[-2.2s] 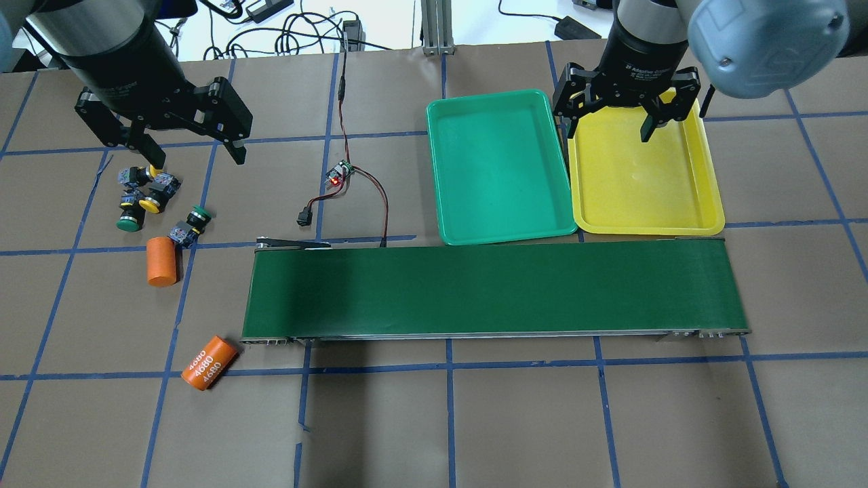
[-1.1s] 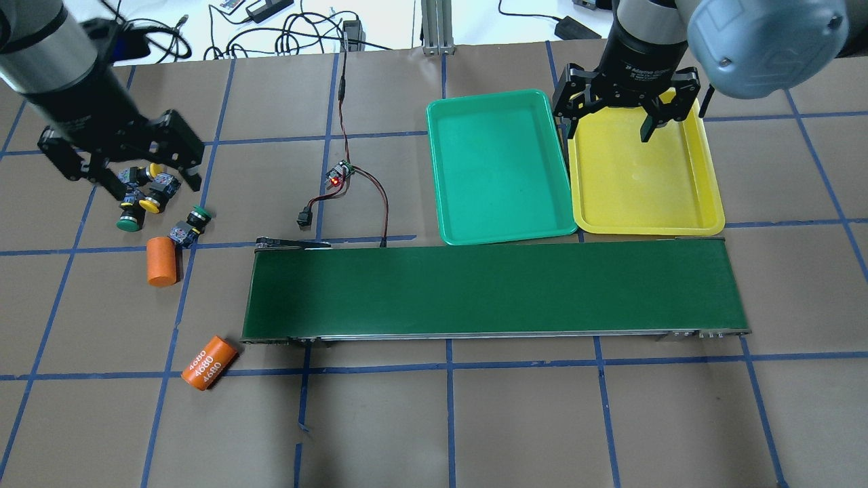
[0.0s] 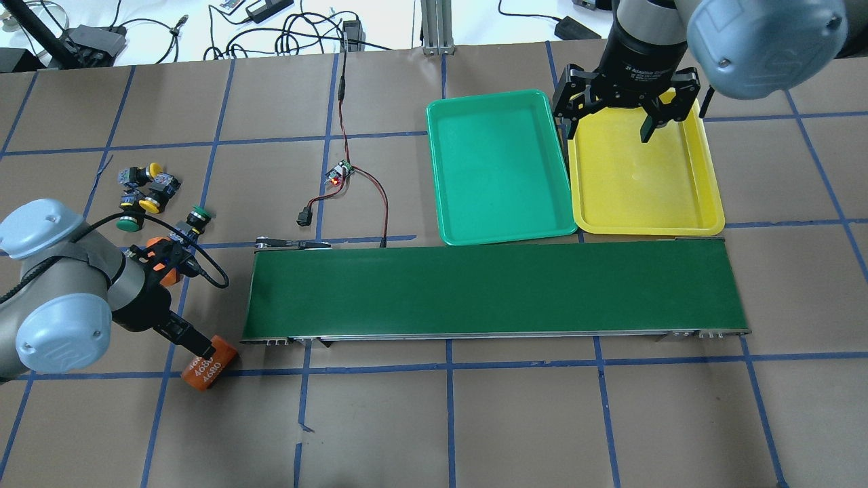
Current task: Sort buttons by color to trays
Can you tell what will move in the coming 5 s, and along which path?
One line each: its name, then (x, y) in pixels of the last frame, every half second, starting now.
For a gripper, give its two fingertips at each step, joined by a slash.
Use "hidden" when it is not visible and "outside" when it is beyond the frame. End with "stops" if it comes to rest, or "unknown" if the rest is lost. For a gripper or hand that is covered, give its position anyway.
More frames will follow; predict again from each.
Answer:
orange cylinder marked 4680: (209, 363) (209, 363) (206, 333) (203, 299) (200, 265) (259, 251) (304, 267) (328, 280) (343, 288) (356, 294) (362, 289)
robot's left gripper: (177, 332)/(210, 353) (196, 339)/(225, 362) (212, 353)/(230, 368) (201, 334)/(217, 348) (197, 259)/(211, 277) (269, 239)/(282, 260) (291, 253)/(310, 286) (278, 246)/(303, 285) (190, 240)/(222, 269) (123, 253)/(163, 261) (136, 266)/(179, 260)

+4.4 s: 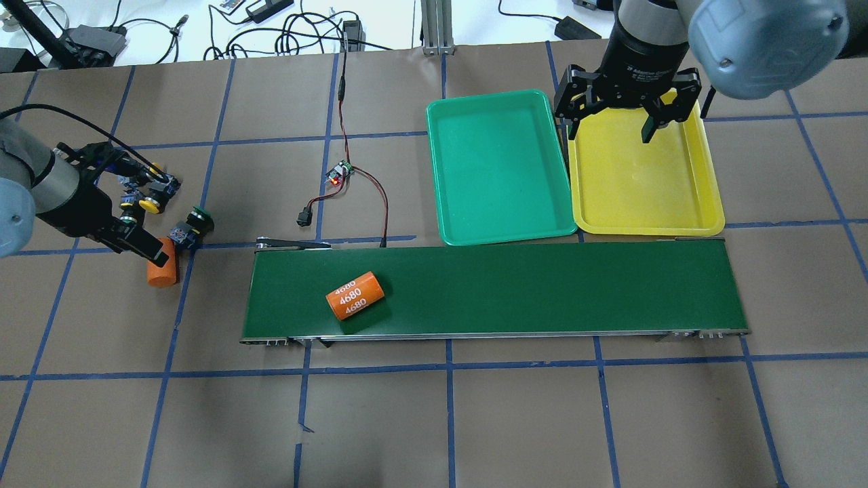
orange cylinder marked 4680: (355, 296) (361, 290) (367, 285) (381, 283) (392, 284) (403, 284) (413, 285) (422, 285) (434, 285) (445, 284) (455, 283)
plain orange cylinder: (161, 262) (161, 262) (161, 261) (152, 259) (212, 271) (274, 284) (309, 292) (318, 294) (351, 270) (351, 283) (352, 294)
robot's left gripper: (126, 250)/(165, 262) (133, 265)/(177, 260) (145, 269)/(180, 262) (143, 264)/(168, 258) (183, 261)/(210, 247) (274, 282)/(297, 263) (297, 312)/(318, 292) (246, 288)/(291, 256) (156, 254)/(205, 236) (144, 225)/(187, 227) (159, 233)/(197, 239)

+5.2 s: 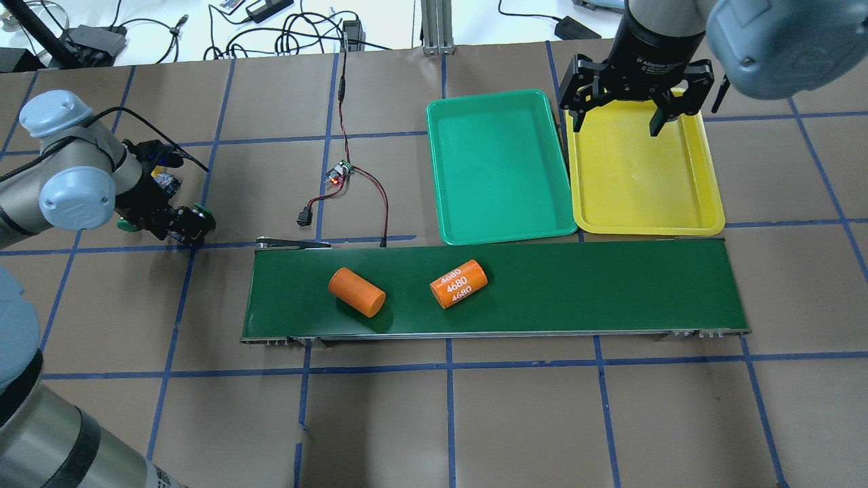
orange cylinder marked 4680: (458, 283) (468, 283) (481, 283) (488, 283) (497, 283) (507, 282) (516, 282) (528, 282) (539, 282) (548, 282) (558, 281)
plain orange cylinder: (357, 291) (371, 285) (387, 281) (394, 281) (402, 282) (412, 282) (421, 282) (433, 282) (443, 282) (452, 282) (462, 281)
green push button: (191, 226) (194, 226) (209, 222) (234, 243) (261, 260) (291, 273) (305, 277) (315, 277) (326, 277) (335, 276) (344, 276)
robot's left gripper: (167, 238)/(201, 245) (184, 236)/(202, 241) (195, 240)/(214, 244) (226, 270)/(248, 269) (272, 295)/(296, 292) (231, 267)/(278, 259) (140, 194)/(190, 186) (112, 160)/(157, 151) (113, 163)/(155, 155) (113, 170)/(156, 163) (114, 172)/(156, 165)

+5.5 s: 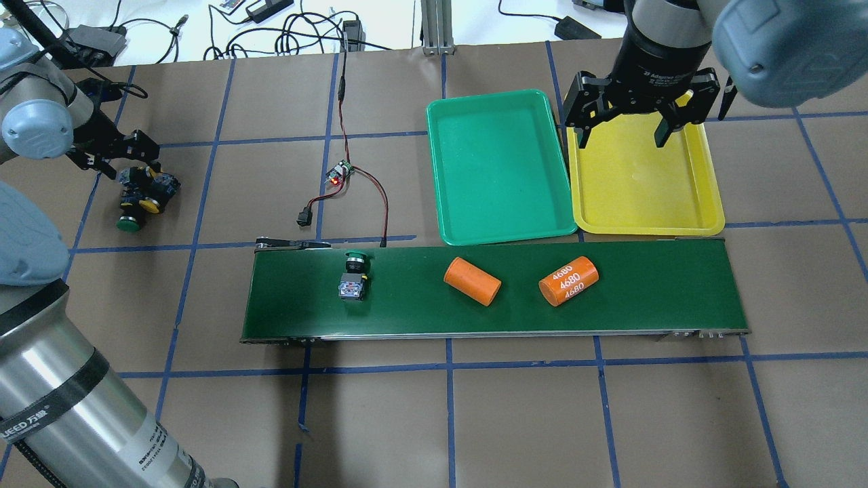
orange cylinder marked 4680: (568, 281) (578, 280) (588, 279) (597, 279) (606, 279) (616, 279) (625, 279) (637, 278) (647, 278) (657, 278) (668, 277)
plain orange cylinder: (472, 281) (482, 281) (492, 281) (501, 281) (510, 280) (520, 280) (527, 279) (538, 281) (547, 282) (558, 283) (569, 282)
green push button: (354, 275) (363, 275) (373, 274) (382, 274) (391, 274) (400, 274) (407, 274) (419, 274) (429, 272) (439, 272) (449, 272)
yellow push button: (141, 175) (136, 170) (130, 165) (174, 171) (254, 192) (288, 242) (306, 272) (318, 302) (328, 302) (338, 302) (349, 301)
robot's left gripper: (115, 177)/(157, 171) (122, 183)/(157, 180) (105, 172)/(138, 170) (136, 161)/(173, 155) (239, 198)/(282, 192) (281, 260)/(324, 255) (274, 266)/(324, 259) (207, 219)/(260, 206) (136, 179)/(183, 172) (141, 175)/(182, 173) (151, 190)/(189, 191)

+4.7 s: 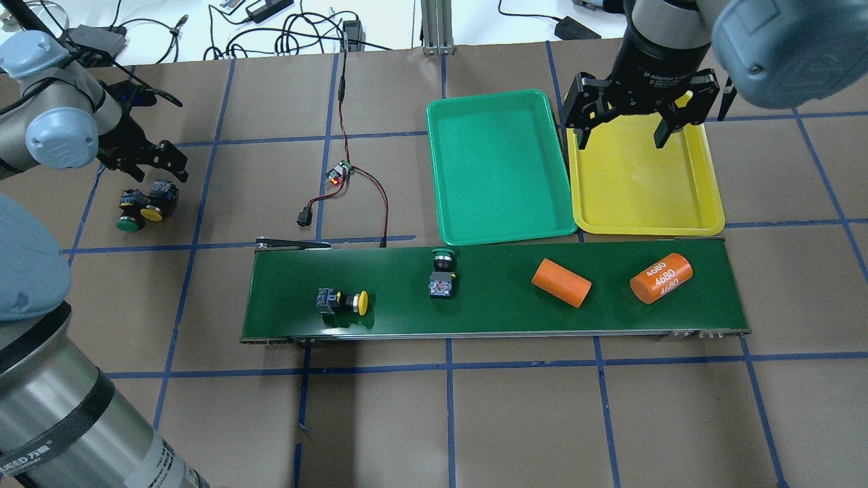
orange cylinder marked 4680: (660, 278) (672, 277) (682, 277) (692, 276) (703, 276) (714, 275) (724, 275) (734, 276) (760, 279) (798, 279) (803, 255)
plain orange cylinder: (562, 283) (573, 282) (583, 282) (593, 282) (603, 282) (613, 282) (623, 281) (633, 281) (643, 281) (654, 281) (665, 281)
green push button: (442, 272) (453, 272) (462, 272) (472, 272) (482, 271) (491, 271) (501, 271) (511, 271) (521, 271) (532, 271) (542, 270)
yellow push button: (342, 302) (353, 301) (361, 301) (372, 301) (382, 301) (392, 300) (402, 300) (412, 300) (422, 300) (433, 300) (443, 299)
yellow push button: (159, 201) (161, 200) (175, 201) (226, 232) (277, 264) (315, 285) (324, 285) (333, 285) (344, 285) (354, 285) (364, 285)
green push button: (132, 210) (132, 210) (132, 210) hidden hidden hidden (132, 210) (132, 210) (132, 210) (135, 208) (155, 196)
robot's left gripper: (144, 179)/(184, 180) (157, 196)/(190, 197) (176, 193)/(195, 192) (238, 218)/(260, 215) (286, 267)/(309, 262) (257, 255)/(308, 243) (136, 213)/(184, 203) (98, 182)/(140, 178) (120, 204)/(158, 201) (125, 211)/(145, 210) (149, 195)/(165, 194)

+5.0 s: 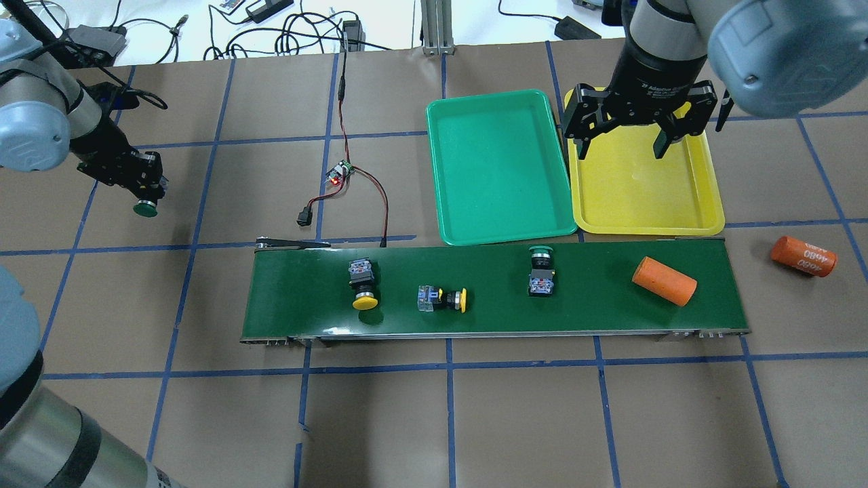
plain orange cylinder: (665, 281) (671, 288) (683, 287) (694, 286) (706, 286) (717, 287) (730, 288) (747, 288) (779, 290) (804, 294) hidden
green push button: (541, 270) (551, 270) (562, 270) (573, 270) (584, 269) (594, 268) (604, 268) (607, 264) (597, 231) (570, 170) (551, 148)
yellow push button: (442, 300) (452, 298) (463, 298) (474, 298) (485, 298) (496, 298) (508, 298) (519, 298) (531, 297) (540, 297) (544, 297)
yellow push button: (364, 285) (373, 285) (384, 284) (394, 283) (405, 283) (415, 283) (427, 283) (438, 283) (449, 282) (458, 282) (462, 282)
green push button: (149, 195) (219, 205) (274, 248) (295, 273) (306, 271) (316, 271) (328, 271) (338, 270) (349, 270) (357, 270) (361, 270)
robot's left gripper: (145, 196)/(160, 195) (213, 204)/(231, 201) (271, 249)/(290, 246) (280, 266)/(304, 262) (245, 213)/(302, 204) (208, 172)/(275, 162) (196, 176)/(266, 166) (189, 171)/(260, 161) (186, 169)/(258, 158) stops
robot's right gripper: (584, 151)/(653, 151) (581, 150)/(650, 150) (573, 188)/(634, 186) (569, 195)/(623, 192) (566, 202)/(620, 200) (572, 245)/(627, 243) (577, 274)/(630, 271) (588, 276)/(617, 274) (585, 245)/(609, 244) (553, 167)/(575, 165) (533, 159)/(560, 154)

